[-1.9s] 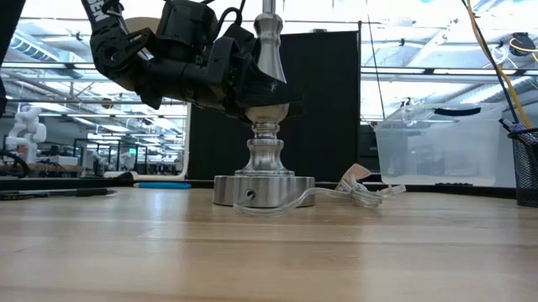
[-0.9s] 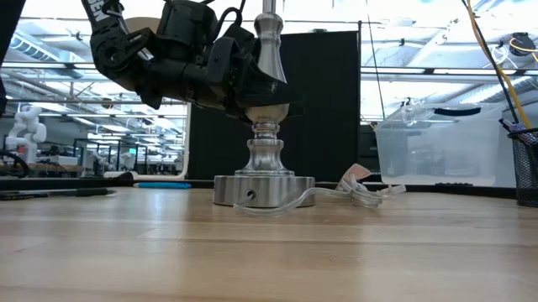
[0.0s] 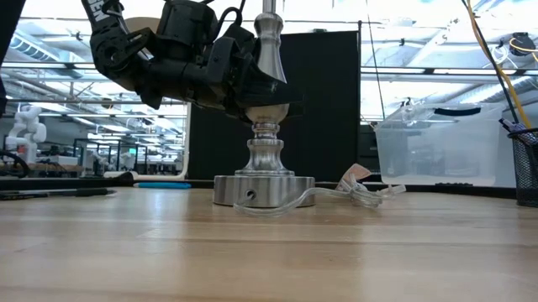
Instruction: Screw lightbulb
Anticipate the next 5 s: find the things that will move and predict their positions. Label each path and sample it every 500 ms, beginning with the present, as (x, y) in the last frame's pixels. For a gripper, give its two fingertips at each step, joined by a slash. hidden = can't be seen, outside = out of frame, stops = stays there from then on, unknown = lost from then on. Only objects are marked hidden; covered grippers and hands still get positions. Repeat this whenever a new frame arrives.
silver metal lamp: (266, 117) (259, 113) (256, 113) stops
white light bulb: hidden hidden hidden hidden hidden hidden (312, 45) (325, 109) (331, 141) (338, 174) (336, 174)
robot's left gripper: (307, 114)/(304, 100) (304, 93)/(301, 75) (303, 80)/(300, 60) (300, 59)/(296, 21) (259, 13)/outside (196, 9)/outside (189, 15)/outside (189, 17)/outside (189, 17)/outside (189, 19)/outside (188, 22)/outside
robot's right gripper: outside outside outside outside outside outside (327, 63)/(336, 58) (332, 130)/(338, 128) (347, 166)/(351, 165) (355, 194)/(359, 191) (353, 195)/(359, 192)

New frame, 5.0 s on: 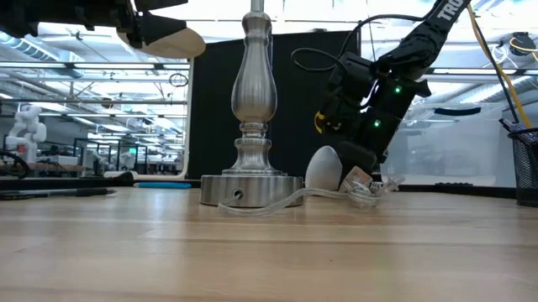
white light bulb: (336, 174) (329, 172) (330, 174) (337, 174) (343, 174) (342, 174) (335, 174) (327, 173) stops
clear bundled power cord: (338, 194) (351, 195) (358, 196) stops
robot's left gripper: (188, 22)/outside (189, 24)/outside (189, 26)/(190, 3) (167, 25)/(166, 22) (143, 43)/(143, 43) (142, 60)/(142, 60) (143, 67)/(143, 67) stops
robot's right gripper: (353, 195)/(359, 192) (346, 182)/(352, 180) (343, 120)/(349, 120) (371, 69)/(372, 69) (403, 56)/(403, 56) (421, 51)/(421, 51) (428, 56)/(428, 56) (443, 51)/(443, 51) (442, 59)/(442, 59) stops

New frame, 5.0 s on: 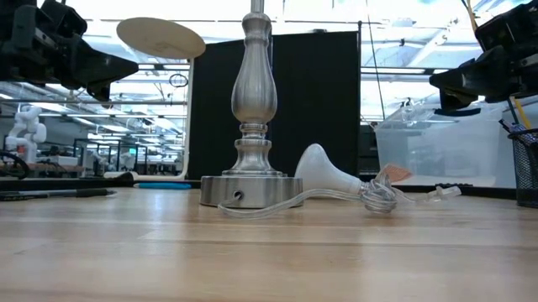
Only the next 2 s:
white light bulb: (324, 173) (325, 174) (332, 174) (337, 174) (342, 174)

